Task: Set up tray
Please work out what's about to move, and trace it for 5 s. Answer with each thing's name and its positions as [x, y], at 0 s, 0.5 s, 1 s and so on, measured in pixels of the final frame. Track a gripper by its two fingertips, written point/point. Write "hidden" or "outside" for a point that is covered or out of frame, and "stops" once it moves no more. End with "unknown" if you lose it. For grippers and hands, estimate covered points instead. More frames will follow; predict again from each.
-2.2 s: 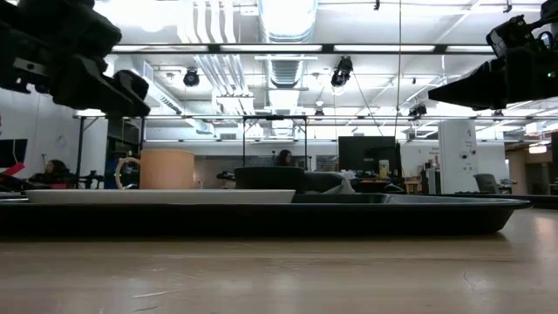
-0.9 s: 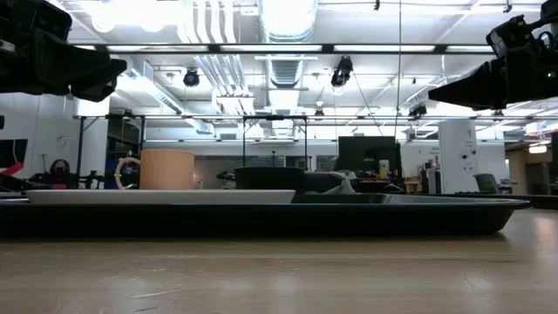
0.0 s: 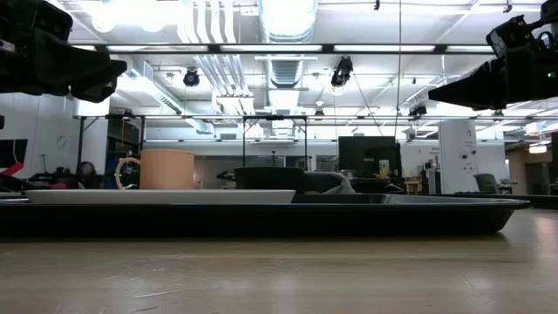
robot's right gripper: [428, 96]/[427, 97] [428, 96]/[427, 97] [428, 96]/[427, 97] [428, 59]/[427, 61] outside outside [331, 66]/[330, 67] [303, 115]/[302, 115] [288, 148]/[285, 145] [283, 173]/[279, 169] [286, 180]/[282, 176]

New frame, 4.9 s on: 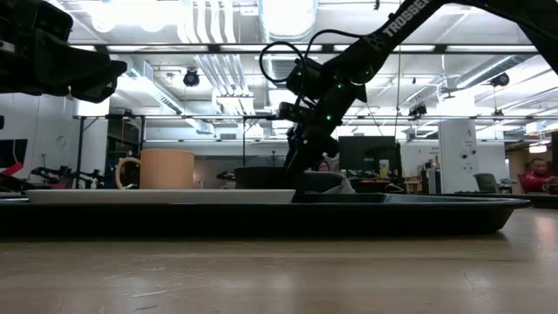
dark green bowl: [269, 184] [270, 184] [273, 172] [277, 160] [259, 150] [235, 141] [212, 132] [195, 140] [180, 154] [180, 154] [175, 162]
robot's right gripper: [285, 179]/[281, 175] [288, 182]/[285, 179] [289, 181]/[289, 181] [286, 152]/[286, 152] [273, 124]/[273, 124] [269, 110]/[269, 110] [249, 122]/[249, 122] [237, 149]/[237, 149] [229, 146]/[229, 146] [228, 146]/[227, 146] [228, 145]/[217, 143]

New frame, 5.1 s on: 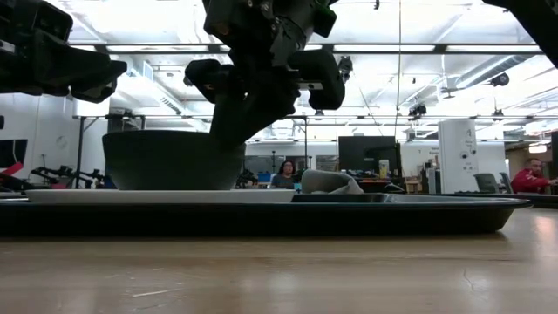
robot's right gripper: [229, 145]/[216, 143] [231, 148]/[214, 145] [238, 146]/[222, 143] [248, 135]/[235, 134] [279, 135]/[271, 135] [315, 169]/[312, 168] [309, 137]/[311, 136] [312, 152]/[315, 150] [317, 165]/[325, 162] [316, 177]/[323, 174] [313, 184]/[316, 183]

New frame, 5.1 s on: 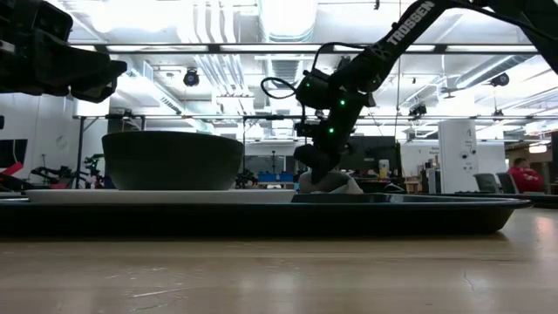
grey cloth napkin: [330, 186] [317, 173] [304, 157] [314, 147] [324, 148] [332, 160] [327, 159] [324, 155] [325, 154] [340, 153] [351, 155]
robot's right gripper: [314, 183]/[315, 183] [303, 152]/[303, 152] [292, 130]/[292, 130] [287, 104]/[287, 104] [314, 105]/[314, 105] [321, 134]/[321, 134] [312, 125]/[312, 125] [308, 120]/[308, 120] [318, 114]/[318, 114] [337, 110]/[337, 110] [359, 121]/[359, 121]

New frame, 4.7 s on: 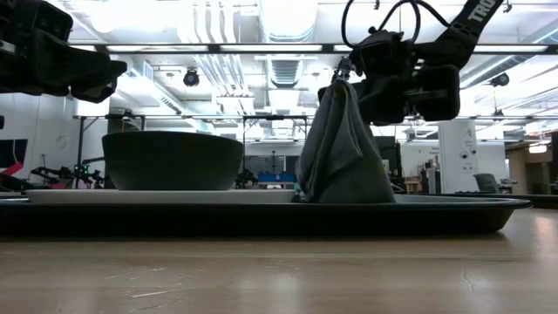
grey cloth napkin: [344, 152] [356, 157] [367, 163] [385, 175] [402, 188] [399, 189] [395, 191] stops
robot's left gripper: [124, 73]/[114, 68] [124, 72]/[114, 68] [124, 73]/[114, 68] [124, 73]/[114, 68] [124, 72]/[114, 68] [124, 73]/[114, 68] [124, 73]/[114, 68] [124, 72]/[114, 68] [124, 73]/[114, 68] [124, 74]/[114, 70] [125, 85]/[115, 81]
robot's right gripper: [344, 113]/[344, 113] [361, 123]/[361, 123] [374, 137]/[373, 137] [404, 128]/[373, 143] [396, 102]/[364, 119] [425, 173]/[382, 181] [406, 156]/[362, 155] [419, 175]/[377, 161] [416, 205]/[372, 183] [402, 221]/[363, 195] [398, 215]/[369, 196]

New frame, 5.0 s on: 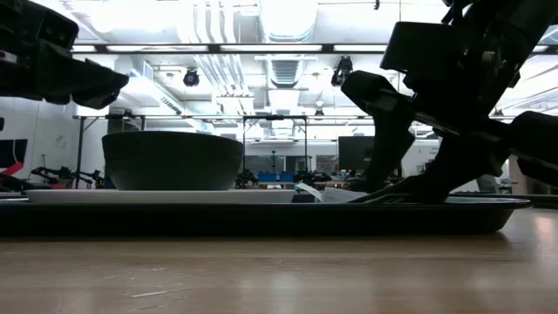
grey cloth napkin: [392, 194] [392, 194] [383, 182] [394, 182] [415, 186] [429, 190] [435, 195] stops
robot's left gripper: [125, 85]/[115, 81] [126, 99]/[116, 96] [126, 112]/[115, 110] [124, 124]/[114, 122] [124, 129]/[113, 127] stops
robot's right gripper: [398, 215]/[369, 196] [393, 211]/[378, 201] [376, 186]/[375, 186] [388, 170]/[388, 170] [422, 185]/[421, 185] [424, 196]/[403, 188] [423, 181]/[386, 170] [380, 170]/[356, 158] [376, 196]/[359, 190] [382, 220]/[364, 216] [369, 181]/[354, 181]

